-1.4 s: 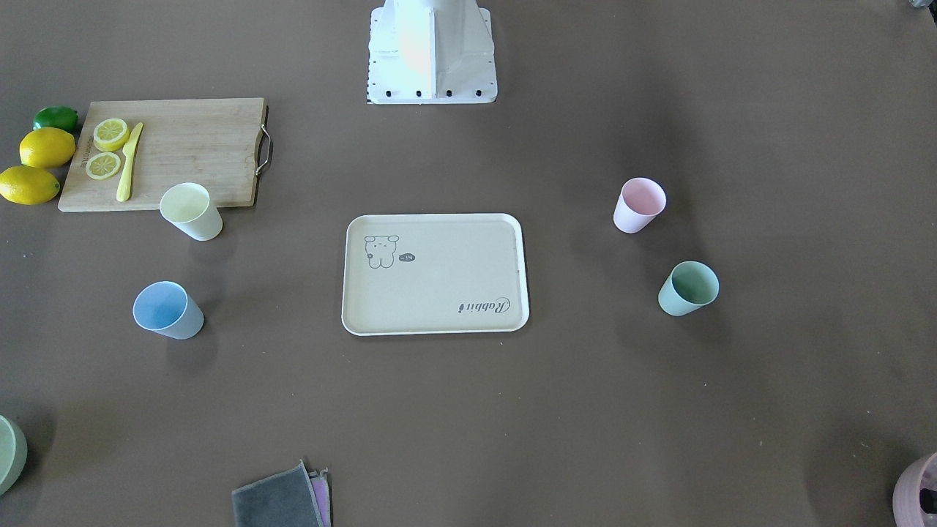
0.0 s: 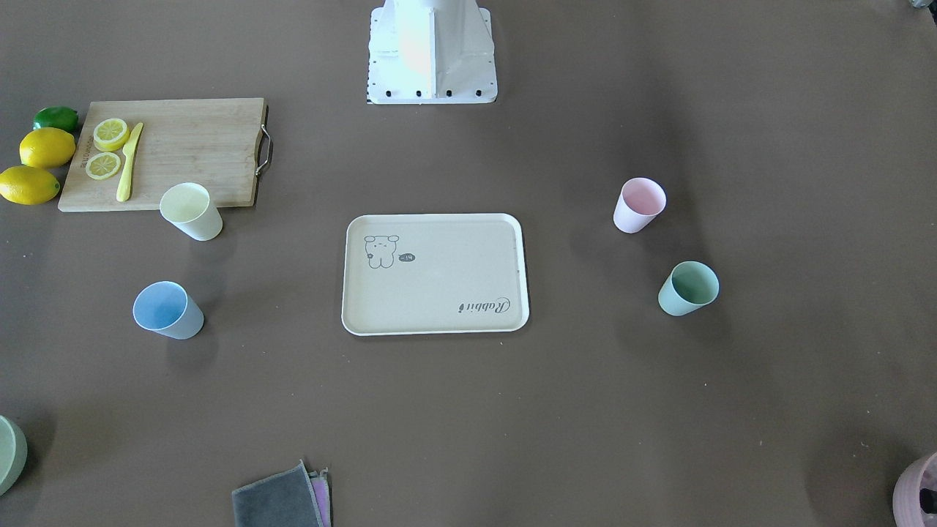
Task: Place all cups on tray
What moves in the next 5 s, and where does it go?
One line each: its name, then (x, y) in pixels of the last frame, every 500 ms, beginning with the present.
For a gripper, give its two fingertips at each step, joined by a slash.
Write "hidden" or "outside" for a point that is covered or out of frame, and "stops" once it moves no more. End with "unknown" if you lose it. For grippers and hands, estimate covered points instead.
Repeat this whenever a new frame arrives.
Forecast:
robot's left gripper: outside outside outside outside outside outside (931, 184)/(884, 184) (858, 190)/(812, 192) (812, 193)/(767, 194) (784, 192)/(739, 194) (742, 186)/(699, 188)
robot's right gripper: outside outside outside outside outside outside (14, 222)/outside (137, 201)/(83, 205) (198, 198)/(145, 200) (185, 197)/(132, 198) (173, 202)/(119, 203)

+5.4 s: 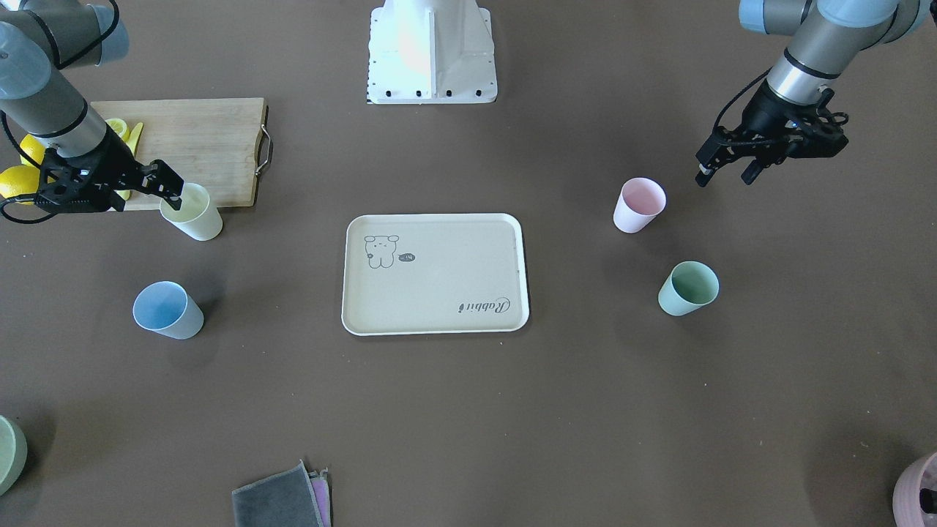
pale yellow cup: (190, 211) (196, 206) (208, 203) (234, 200) (260, 198) (291, 199) (335, 209) (372, 228) (381, 236) stops
pink cup: (640, 205) (640, 205) (639, 204) (636, 202) (633, 201) (620, 200) (578, 206) (507, 212) (486, 217) (485, 221) (483, 225)
robot's left gripper: (742, 186)/(698, 188) (739, 186)/(696, 187) (709, 190)/(666, 191) (676, 203)/(645, 204) (652, 208)/(648, 208) (635, 208)/(634, 208) (569, 213)/(568, 213) (509, 217)/(508, 217) (498, 222)/(496, 222) (499, 227)/(498, 227) (512, 222)/(485, 226)
robot's right gripper: (181, 206)/(129, 207) (183, 208)/(169, 208) (184, 200)/(182, 200) (193, 202)/(191, 202) (226, 203)/(224, 203) (279, 198)/(277, 198) (336, 216)/(334, 216) (362, 229)/(360, 229) (374, 242)/(360, 243) (381, 238)/(332, 239) (286, 268)/(224, 268)

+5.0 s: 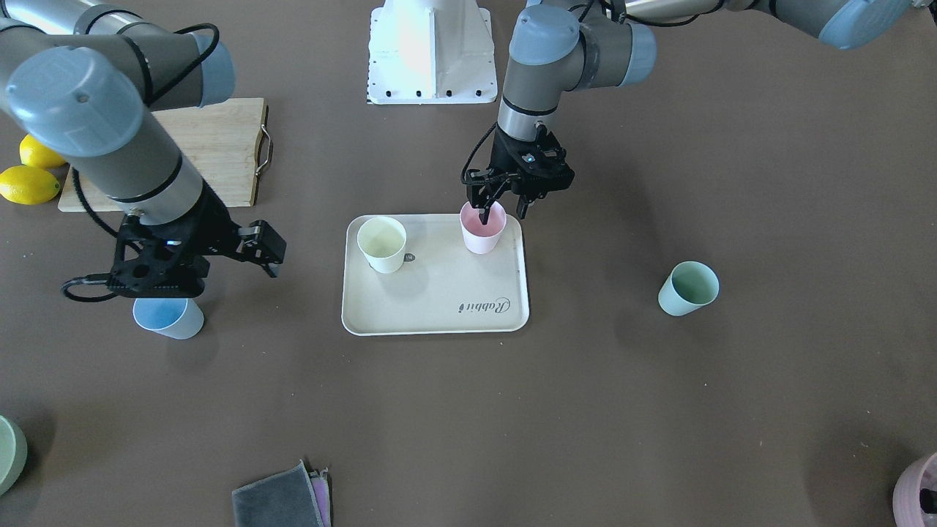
blue cup: (167, 310) (167, 310) (165, 309) (163, 308) (162, 306) (170, 305) (188, 306) (207, 308) (236, 305) (309, 287) (354, 281)
green cup: (688, 288) (688, 288) (688, 288) (688, 288) (688, 288) (688, 288) (685, 289) (682, 289) (669, 290) (617, 292) (572, 287)
robot's left gripper: (514, 222)/(485, 226) (567, 224)/(515, 230) (661, 237)/(604, 239) (751, 258)/(691, 258) (755, 289)/(699, 289) (754, 299)/(700, 299) (752, 298)/(700, 298) (713, 294)/(683, 294) (693, 298)/(691, 298) (648, 305)/(646, 305) (571, 290)/(569, 290)
robot's right gripper: (281, 270)/(218, 270) (176, 304)/(112, 309) (151, 300)/(91, 306) (162, 294)/(104, 299) (168, 295)/(122, 300) (152, 301)/(146, 302) (152, 307)/(150, 307) (168, 310)/(166, 310) (208, 302)/(206, 302) (287, 280)/(286, 280) (342, 288)/(340, 289)

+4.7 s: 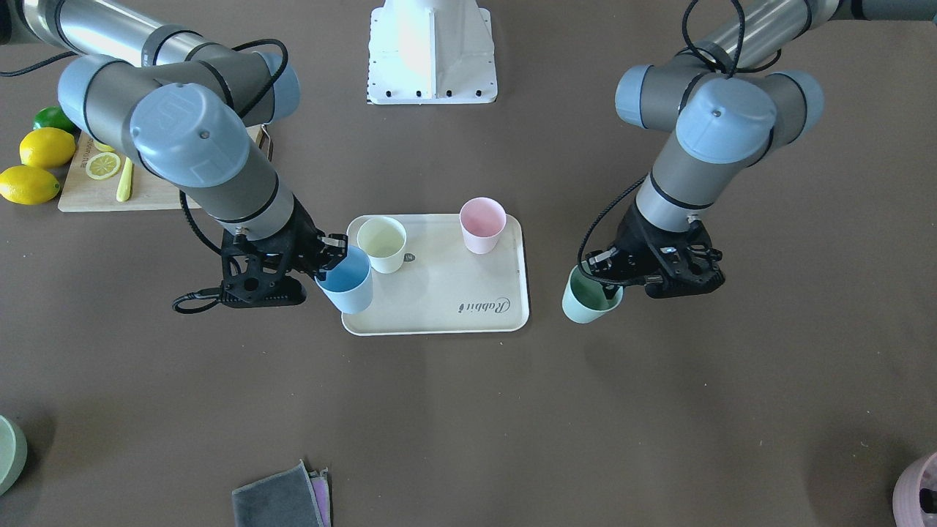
blue cup: (344, 278) (363, 285) (381, 291) (391, 294) stops
green cup: (591, 293) (554, 281) (517, 269) (496, 269) (496, 278) stops
robot's left gripper: (609, 299)/(608, 299) (546, 281)/(544, 281) (518, 269)/(517, 269) (512, 269)/(511, 270) (512, 286)/(510, 286) (558, 289)/(513, 294) (688, 288)/(627, 286) (866, 290)/(802, 286) outside/(907, 287) outside outside
robot's right gripper: (320, 276)/(319, 276) (359, 292)/(357, 292) (372, 286)/(370, 286) (386, 292)/(341, 295) (367, 306)/(308, 308) (313, 320)/(252, 324) (216, 334)/(150, 341) (113, 330)/(46, 338) (4, 315)/outside outside outside

